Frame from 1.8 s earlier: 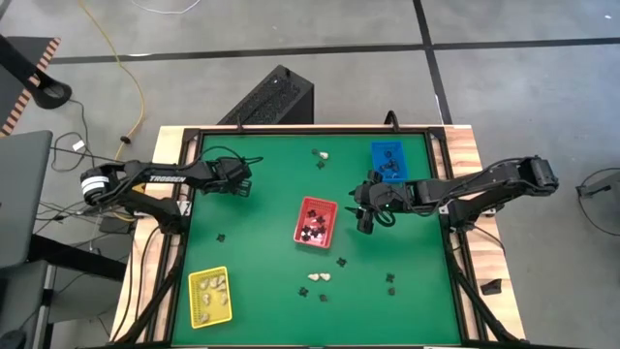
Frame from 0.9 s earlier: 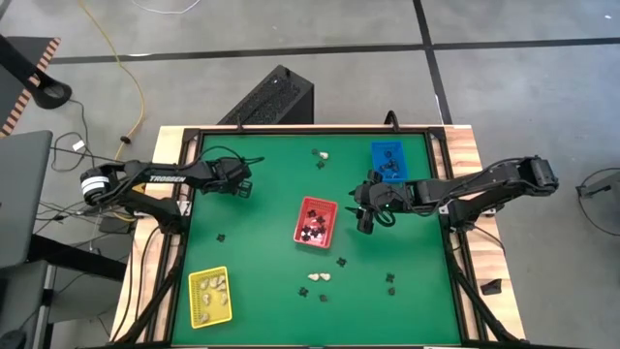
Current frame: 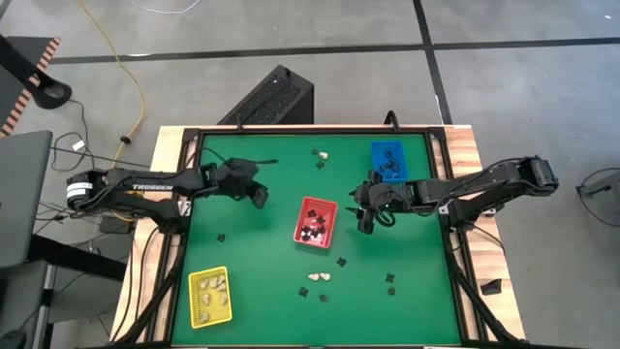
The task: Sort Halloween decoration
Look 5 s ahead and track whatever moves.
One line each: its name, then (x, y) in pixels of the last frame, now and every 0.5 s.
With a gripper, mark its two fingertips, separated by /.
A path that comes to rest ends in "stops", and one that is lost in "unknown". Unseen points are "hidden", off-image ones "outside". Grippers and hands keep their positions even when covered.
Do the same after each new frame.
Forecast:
robot's left gripper: (266, 187)/(268, 189) (232, 179)/(239, 182) (231, 180)/(239, 184) (232, 181)/(240, 184) (233, 182)/(239, 185) (236, 183)/(241, 185) (269, 186)/(272, 188) (248, 185)/(254, 189) (247, 186)/(253, 191) (247, 188)/(253, 194) (247, 191)/(250, 195)

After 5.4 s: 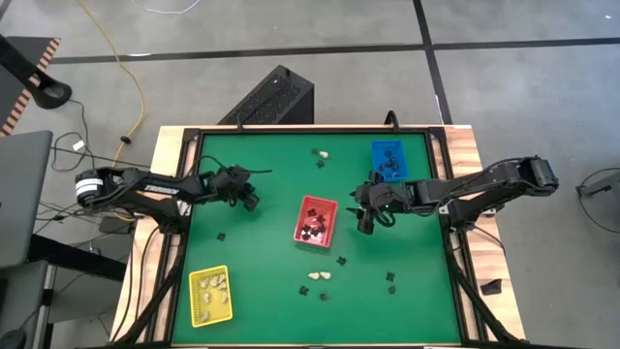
robot's left gripper: (248, 191)/(250, 193) (270, 193)/(271, 195) (268, 200)/(270, 207) (267, 201)/(268, 212) (264, 204)/(265, 212) (263, 205)/(264, 210) (269, 204)/(270, 208) (267, 198)/(269, 202) (262, 212)/(266, 220) (262, 215)/(267, 225) (261, 217)/(265, 223)

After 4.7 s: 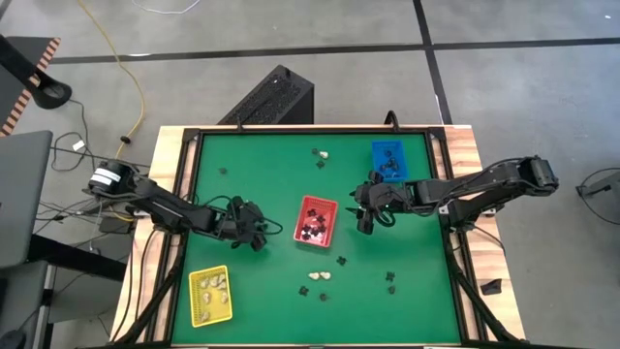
robot's left gripper: (261, 215)/(267, 225) (260, 217)/(262, 221) (264, 218)/(266, 221) (278, 217)/(279, 221) (276, 225)/(278, 234) (275, 224)/(278, 235) (273, 225)/(275, 229) (280, 223)/(281, 227) (277, 226)/(279, 231) (274, 227)/(278, 236) (271, 227)/(272, 228)

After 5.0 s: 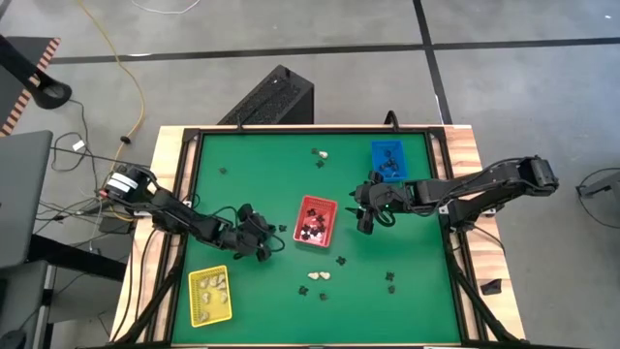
robot's left gripper: (271, 227)/(272, 228) (285, 225)/(286, 234) (284, 221)/(286, 234) (283, 227)/(284, 235) (282, 229)/(283, 232) (286, 222)/(287, 225) (300, 218)/(301, 222) (293, 217)/(295, 225) (281, 216)/(284, 226) (285, 222)/(287, 232) (284, 225)/(285, 230)

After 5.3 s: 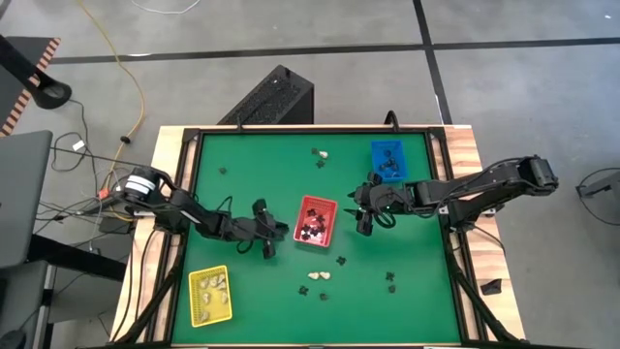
black toy spider: (284, 229) (303, 217) (317, 214) (322, 216) (323, 216) (323, 216) (323, 216) (323, 216) hidden hidden (323, 216)
white toy ghost: (324, 155) (324, 155) (324, 155) (324, 155) hidden hidden hidden hidden hidden (244, 259) (225, 290)
robot's left gripper: (287, 227)/(287, 227) (292, 205)/(292, 205) (319, 212)/(319, 215) (309, 193)/(312, 202) (269, 182)/(272, 190) (263, 175)/(265, 181) (260, 172)/(262, 178) (256, 173)/(258, 179) (252, 171)/(254, 177) (251, 170)/(253, 176) (248, 175)/(250, 180)
robot's right gripper: (344, 210)/(348, 196) (344, 210)/(348, 196) (345, 211)/(348, 197) (341, 193)/(347, 180) (324, 157)/(331, 148) (320, 157)/(327, 149) (320, 160)/(327, 154) (322, 160)/(325, 157) (290, 176)/(291, 173) (243, 258)/(243, 257) (218, 294)/(218, 293)

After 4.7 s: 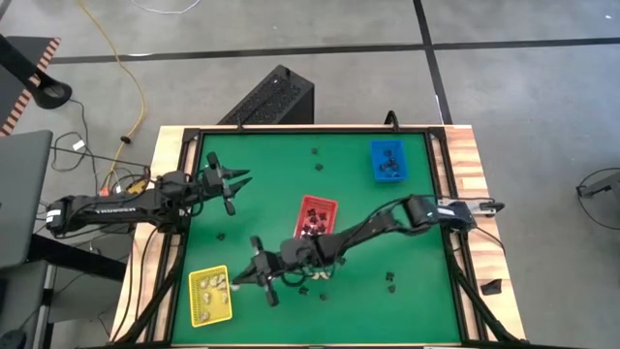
white toy ghost: (235, 286) (218, 293) stops
robot's left gripper: (250, 172)/(252, 177) (246, 175)/(248, 180) (247, 178)/(249, 183) (249, 174)/(252, 179) (230, 166)/(234, 170) (222, 166)/(227, 175) (221, 170)/(225, 177) (224, 171)/(227, 176) stops
robot's right gripper: (234, 280)/(234, 279) (216, 292)/(215, 290) (229, 286)/(225, 277) (315, 213)/(312, 206) (337, 188)/(336, 181) (346, 184)/(345, 177) stops

